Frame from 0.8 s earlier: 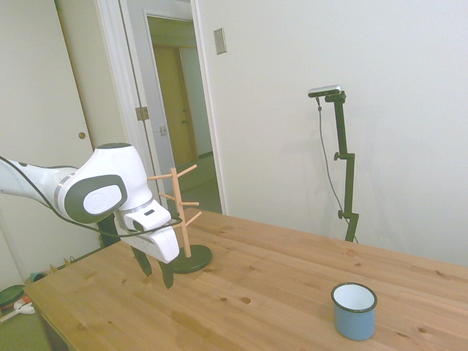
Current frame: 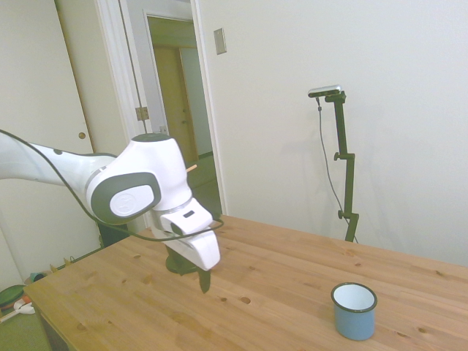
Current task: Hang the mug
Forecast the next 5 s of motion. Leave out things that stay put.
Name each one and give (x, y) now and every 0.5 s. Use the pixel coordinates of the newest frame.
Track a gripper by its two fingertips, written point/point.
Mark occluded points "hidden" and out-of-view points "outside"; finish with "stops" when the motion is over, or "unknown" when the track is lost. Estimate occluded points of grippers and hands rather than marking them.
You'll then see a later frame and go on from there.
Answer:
blue enamel mug: (354, 311) (354, 311) (354, 311) (354, 311) (354, 311) (354, 311) (354, 311) (353, 311) (350, 303) (336, 287) (294, 253)
gripper: (206, 289)/(185, 273) (296, 311)/(268, 285) (365, 322)/(329, 291) (382, 309)/(347, 282) (378, 314)/(346, 287) (374, 330)/(344, 302) (379, 340)/(350, 312) (373, 337)/(355, 320) (363, 328)/(359, 324) (356, 312)/(356, 312) (309, 264)/(309, 264)

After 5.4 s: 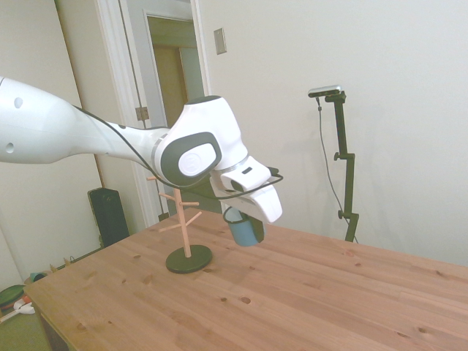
blue enamel mug: (243, 226) (225, 222) (207, 219) (189, 215) (187, 216) (185, 216) (182, 218) (180, 220) (180, 221) (179, 223) (178, 224)
gripper: (259, 238)/(259, 238) (226, 225)/(226, 225) (210, 222)/(210, 222) (203, 223)/(203, 223) (197, 221)/(197, 221) (196, 222)/(196, 222) (195, 225)/(195, 225) (194, 224)/(194, 224) (192, 226)/(192, 226) (191, 230)/(191, 230) (190, 233)/(190, 233)

